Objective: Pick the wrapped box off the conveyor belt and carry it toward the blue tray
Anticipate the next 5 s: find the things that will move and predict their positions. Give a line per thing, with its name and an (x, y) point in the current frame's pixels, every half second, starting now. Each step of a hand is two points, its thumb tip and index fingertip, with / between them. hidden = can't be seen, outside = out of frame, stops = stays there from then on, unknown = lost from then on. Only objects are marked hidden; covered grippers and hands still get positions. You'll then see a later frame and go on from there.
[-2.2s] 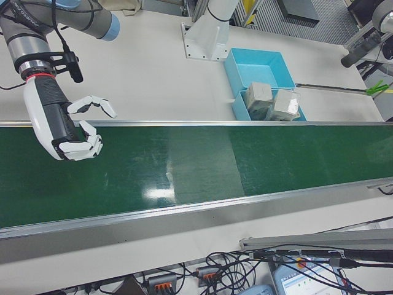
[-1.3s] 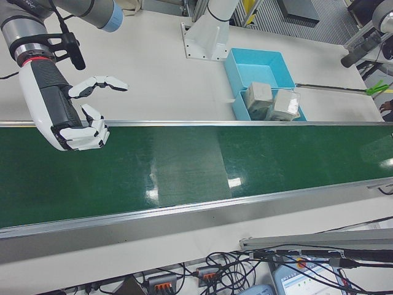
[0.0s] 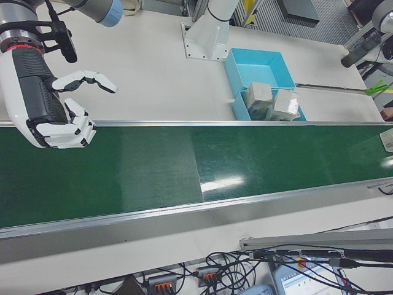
large wrapped white box: (392, 138) (391, 138) (389, 137) (388, 137) (386, 137) (383, 136) (379, 135) (375, 135) (371, 135) (367, 135) (362, 136)
white five-fingered robot hand: (116, 91)/(67, 100) (139, 98)/(95, 109) (162, 106)/(124, 118) (185, 113)/(153, 127) (208, 121)/(189, 130) (211, 112)/(198, 147) (209, 99)/(201, 165) (196, 94)/(192, 167) (189, 98)/(188, 163) (191, 95)/(191, 161) (193, 90)/(195, 159)

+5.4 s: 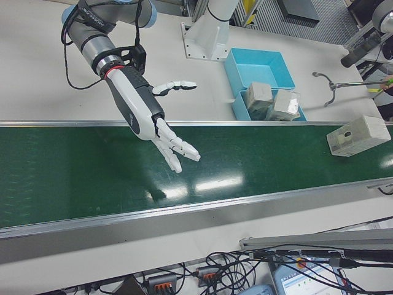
large wrapped white box: (359, 136) (354, 136) (349, 136) (342, 136) (339, 136) (331, 136) (323, 136) (317, 137) (311, 137) (303, 137) (296, 137)
small wrapped white box: (284, 106) (283, 107) (285, 107) (297, 104) (304, 98) (285, 88) (262, 79) stops
grabber tool with green handle: (355, 85) (345, 100) (340, 108) (348, 94) (350, 91) (341, 78) (329, 63) stops
white five-fingered robot hand: (196, 85)/(199, 157) (196, 79)/(200, 146) (195, 74)/(200, 138) (195, 74)/(201, 136) (201, 72)/(210, 128) (196, 83)/(203, 139) (189, 95)/(194, 152) (192, 93)/(198, 153) (194, 92)/(200, 153) (193, 93)/(199, 153) (192, 92)/(197, 154)
human hand: (384, 81)/(381, 87) (378, 96)/(375, 103) (375, 104)/(373, 111) (381, 88)/(379, 94) (381, 87)/(379, 94) (379, 81)/(373, 86) (376, 74)/(365, 78) outside outside outside outside

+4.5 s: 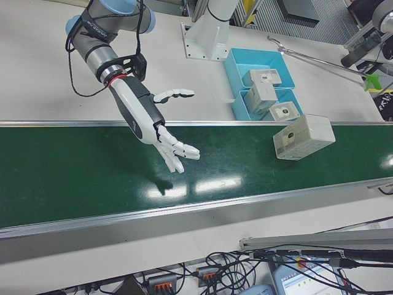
large wrapped white box: (304, 137) (297, 137) (290, 137) (281, 137) (273, 138) (264, 138) (256, 138) (248, 138) (239, 138) (233, 138) (221, 138)
white five-fingered robot hand: (193, 93)/(199, 153) (192, 92)/(197, 154) (190, 92)/(195, 156) (191, 94)/(196, 156) (191, 96)/(196, 157) (192, 98)/(197, 158) (196, 99)/(200, 159) (199, 101)/(203, 160) (198, 114)/(205, 159) (203, 104)/(207, 162) (210, 107)/(218, 160)

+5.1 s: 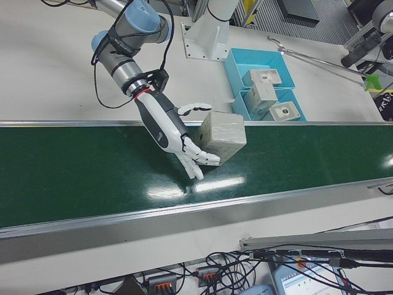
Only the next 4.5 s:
large wrapped white box: (220, 138) (219, 135) (245, 103) (270, 71) (292, 81) (305, 93) (310, 95) (304, 99) (297, 103) (290, 107)
white five-fingered robot hand: (211, 108)/(219, 160) (218, 109)/(227, 158) (238, 80)/(252, 126) (258, 52)/(276, 93) (282, 64)/(299, 101) (299, 78)/(314, 109) (307, 81)/(321, 109) (279, 90)/(289, 111) (245, 99)/(251, 113) (214, 108)/(217, 114)

